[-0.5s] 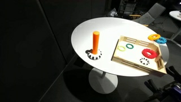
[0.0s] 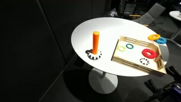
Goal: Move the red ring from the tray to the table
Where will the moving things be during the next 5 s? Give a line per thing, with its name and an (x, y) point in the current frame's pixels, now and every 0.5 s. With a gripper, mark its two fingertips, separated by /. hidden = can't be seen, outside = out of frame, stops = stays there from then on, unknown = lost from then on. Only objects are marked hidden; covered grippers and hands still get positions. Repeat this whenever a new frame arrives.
gripper: outside outside outside/(177, 20) outside/(176, 22) outside/(172, 33) (175, 40)/(165, 43) (170, 46)/(160, 49) (170, 47)/(160, 50) (167, 49)/(158, 51) (161, 49)/(152, 51) (157, 50)/(148, 53)

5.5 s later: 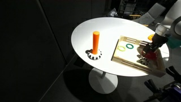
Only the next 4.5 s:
red ring: (150, 54) (149, 50) (149, 45) (156, 36) (163, 36) (162, 40) (160, 43) stops
gripper: (152, 52)/(144, 55) (147, 54)/(143, 55) (145, 46)/(142, 47) (151, 36)/(148, 37) (160, 37)/(156, 38) (159, 42)/(156, 43) (160, 42)/(153, 44) (160, 36)/(150, 39) (159, 28)/(149, 31) (160, 24)/(150, 25)

